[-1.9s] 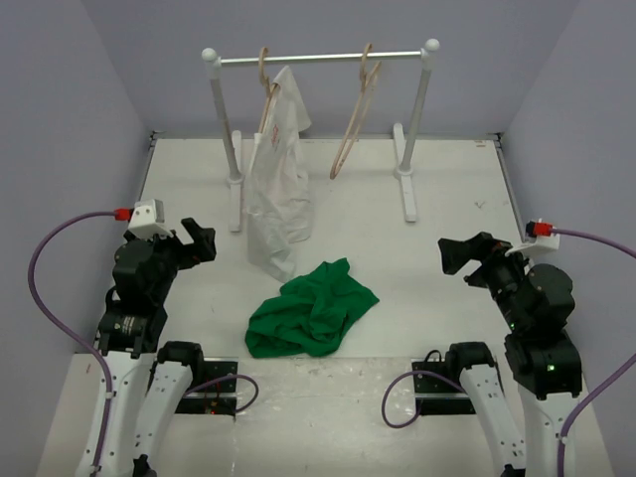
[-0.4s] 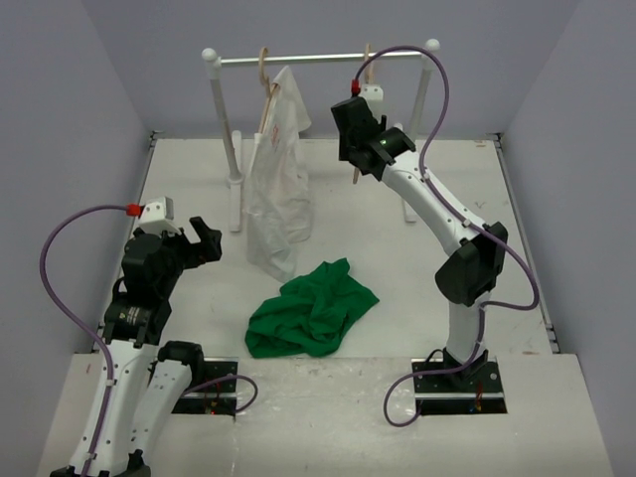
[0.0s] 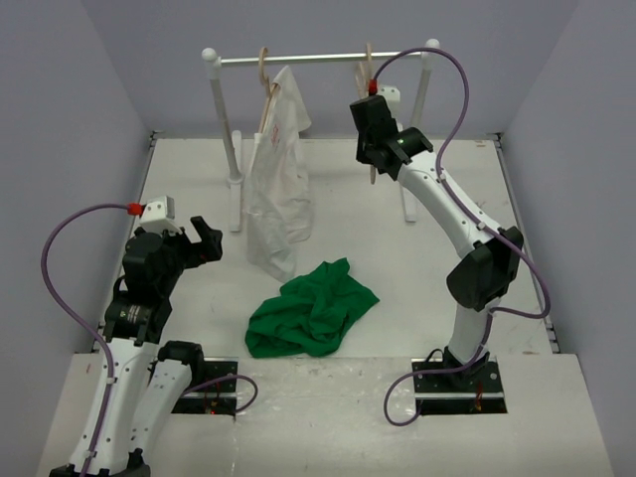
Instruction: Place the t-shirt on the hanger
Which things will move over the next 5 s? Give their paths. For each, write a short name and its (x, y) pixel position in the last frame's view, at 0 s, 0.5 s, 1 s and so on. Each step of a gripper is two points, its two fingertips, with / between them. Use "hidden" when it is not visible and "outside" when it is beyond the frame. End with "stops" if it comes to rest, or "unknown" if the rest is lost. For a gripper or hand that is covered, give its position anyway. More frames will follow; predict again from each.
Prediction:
green t-shirt: (311, 312) (311, 312) (311, 312) (311, 312) (311, 312) (311, 312) (311, 312) (311, 312) (313, 309) (310, 297) (292, 275)
beige hanger: (369, 115) (369, 115) (368, 114) (386, 163) (405, 190) (407, 203) (401, 209) (397, 212) (389, 219) (376, 234) (366, 255)
robot's left gripper: (183, 238)/(220, 233) (184, 238)/(220, 233) (187, 238)/(223, 234) (191, 239)/(227, 235) (238, 265)/(269, 267) (245, 326)/(280, 330) (255, 326)/(277, 327) (269, 324)/(275, 324) (271, 299)/(271, 299) (265, 238)/(265, 238) (272, 199)/(272, 199)
robot's right gripper: (369, 152)/(375, 152) (370, 152)/(372, 152) (373, 148)/(375, 148) (391, 184)/(393, 184) (432, 236)/(434, 236) (424, 250)/(426, 250) (422, 253)/(424, 252) (419, 256)/(421, 255) (421, 261)/(422, 260) (410, 294)/(411, 292) (410, 301)/(411, 300)

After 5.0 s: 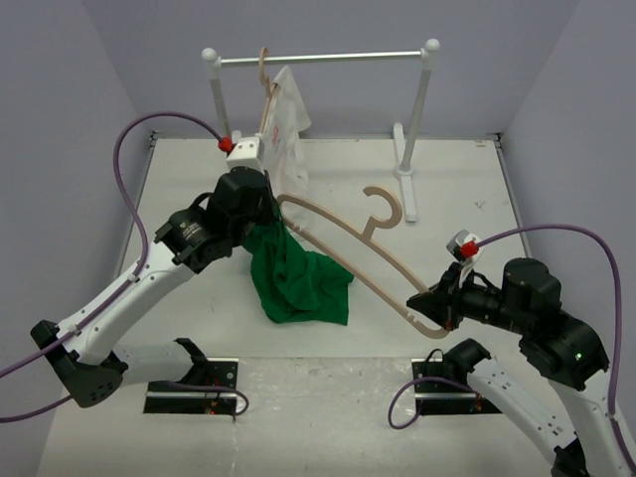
green t-shirt: (292, 275) (293, 277) (293, 278) (294, 278) (294, 276) (295, 276) (296, 276) (297, 277) (328, 294) (362, 315) (368, 320)
beige hanger: (366, 254) (371, 259) (370, 261) (367, 262) (364, 259) (377, 246) (415, 226) (424, 222) (441, 212) (459, 202) (453, 202)
robot's left gripper: (273, 200)/(273, 200) (278, 208)/(278, 208) (281, 211)/(281, 211) (278, 210)/(278, 210) (280, 209)/(280, 209) (277, 211)/(277, 211) (280, 239)/(306, 245) (292, 258)/(312, 262) (331, 269)/(332, 269) (405, 307)/(420, 324) (373, 282)/(377, 284)
robot's right gripper: (408, 301)/(409, 299) (418, 307)/(419, 305) (413, 303)/(414, 302) (409, 306)/(410, 305) (407, 307)/(408, 306) (414, 281)/(415, 281) (434, 273)/(435, 272) (444, 268)/(446, 268) (445, 266)/(447, 266) (467, 252)/(469, 252) (461, 250)/(463, 250)

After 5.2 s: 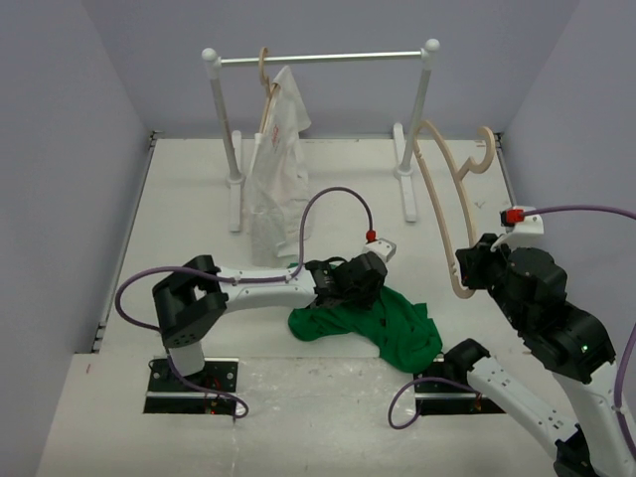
green t-shirt: (368, 320) (368, 320) (368, 320) (368, 320) (349, 289) (341, 271) (342, 266) (341, 266) (336, 269) (333, 260) (352, 229)
beige hanger: (449, 203) (439, 207) (433, 209) (425, 211) (408, 226) (409, 246) (407, 254) (398, 259) (381, 262) (364, 247) (391, 231)
robot's left gripper: (366, 293)/(374, 297) (359, 283)/(369, 288) (366, 285)/(374, 289) (373, 283)/(373, 283) (347, 242)/(347, 242) (343, 217)/(344, 217) (347, 211)/(347, 211) (345, 212)/(345, 212) (326, 222)/(326, 222) (327, 236)/(327, 236) (342, 201)/(342, 201)
robot's right gripper: (459, 250)/(461, 250) (452, 253)/(454, 253) (448, 254)/(450, 254) (445, 256)/(446, 256) (438, 278)/(440, 278) (438, 292)/(439, 292) (433, 296)/(434, 296) (423, 300)/(424, 300) (416, 305)/(418, 304) (390, 287)/(391, 286) (420, 281)/(421, 280)

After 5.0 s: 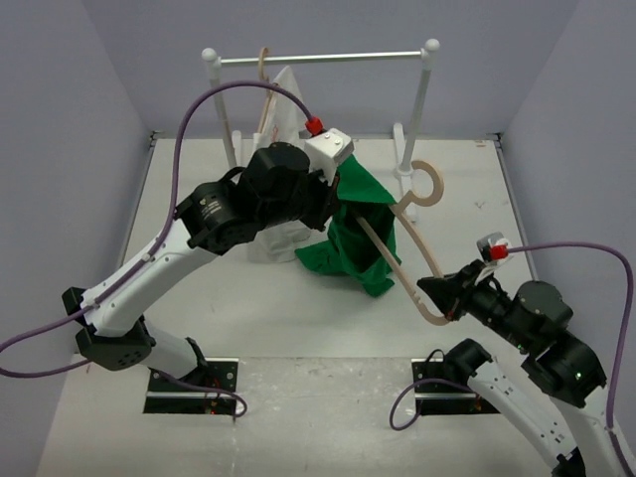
green t-shirt: (353, 229) (337, 238) (325, 237) (317, 248) (307, 268) (291, 279) (287, 283) (289, 284) (292, 285) (297, 283) (303, 279)
beige hanger: (393, 231) (377, 238) (348, 227) (343, 233) (338, 262) (328, 280) (323, 287) (325, 277) (327, 259) (334, 244) (339, 238)
robot's left gripper: (339, 206)/(339, 206) (364, 189)/(364, 189) (363, 217)/(363, 217) (299, 168)/(334, 205) (307, 198)/(313, 258) (314, 271)/(312, 292) (309, 281)/(309, 285) (308, 277)/(308, 278) (308, 261)/(308, 262) (314, 242)/(315, 243) (326, 240)/(326, 241)
robot's right gripper: (419, 279)/(420, 278) (410, 289)/(411, 288) (389, 276)/(390, 275) (386, 278)/(386, 277) (384, 296)/(385, 295) (384, 301)/(385, 299) (383, 306)/(383, 304) (379, 310)/(391, 272) (386, 283)/(402, 275) (391, 273)/(404, 275) (353, 291)/(361, 290)

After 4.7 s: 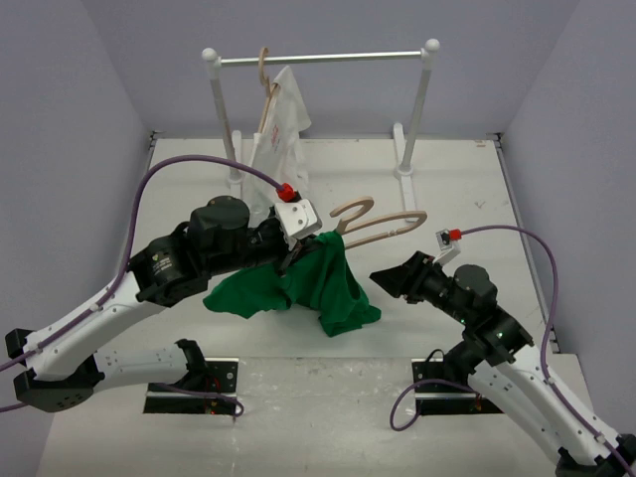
green t-shirt: (299, 281) (306, 278) (314, 267) (332, 259) (351, 263) (360, 269) (358, 288) (375, 318) (386, 299) (398, 292) (403, 300)
beige hanger: (339, 240) (339, 236) (333, 233) (344, 225) (368, 230) (377, 244) (370, 270) (378, 303) (394, 285) (410, 278) (414, 281)
robot's left gripper: (322, 242)/(322, 243) (328, 238)/(328, 239) (305, 239)/(305, 240) (310, 230)/(310, 231) (357, 236)/(358, 236) (361, 244)/(362, 245) (351, 279)/(351, 280) (356, 295)/(355, 296) (307, 213)/(327, 251) (265, 218)/(297, 235) (316, 219)/(318, 222)
robot's right gripper: (371, 275)/(382, 277) (347, 297)/(348, 297) (426, 231)/(427, 231) (446, 198)/(447, 198) (418, 210)/(418, 209) (402, 241)/(419, 233) (400, 262)/(416, 238) (392, 261)/(392, 260) (417, 238)/(418, 237) (455, 239)/(456, 237) (459, 242)/(460, 241)

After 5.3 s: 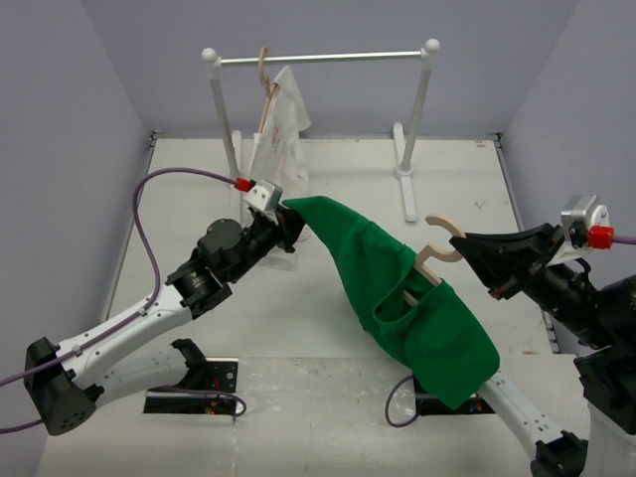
green t-shirt: (403, 300) (393, 285) (408, 288) (406, 311) (381, 309) (376, 310) (329, 254) (309, 248) (351, 256) (329, 265) (317, 267)
beige hanger: (411, 277) (420, 265) (443, 269) (402, 276) (378, 278) (373, 279) (331, 214) (318, 206) (329, 216) (324, 220) (319, 226)
robot's left gripper: (309, 211)/(309, 211) (250, 201)/(250, 201) (283, 217)/(284, 217) (308, 193)/(324, 227) (383, 244)/(380, 265) (389, 255)/(388, 256) (343, 183)/(343, 183) (327, 169)/(327, 170) (336, 186)/(336, 187) (331, 192)/(332, 193) (325, 196)/(325, 197)
robot's right gripper: (455, 234)/(456, 233) (471, 222)/(472, 222) (502, 225)/(503, 224) (420, 234)/(421, 233) (397, 238)/(398, 237) (392, 242)/(400, 222) (440, 246)/(476, 235) (436, 236)/(436, 235) (518, 211)/(519, 211) (476, 215)/(480, 215) (452, 225)/(452, 225)

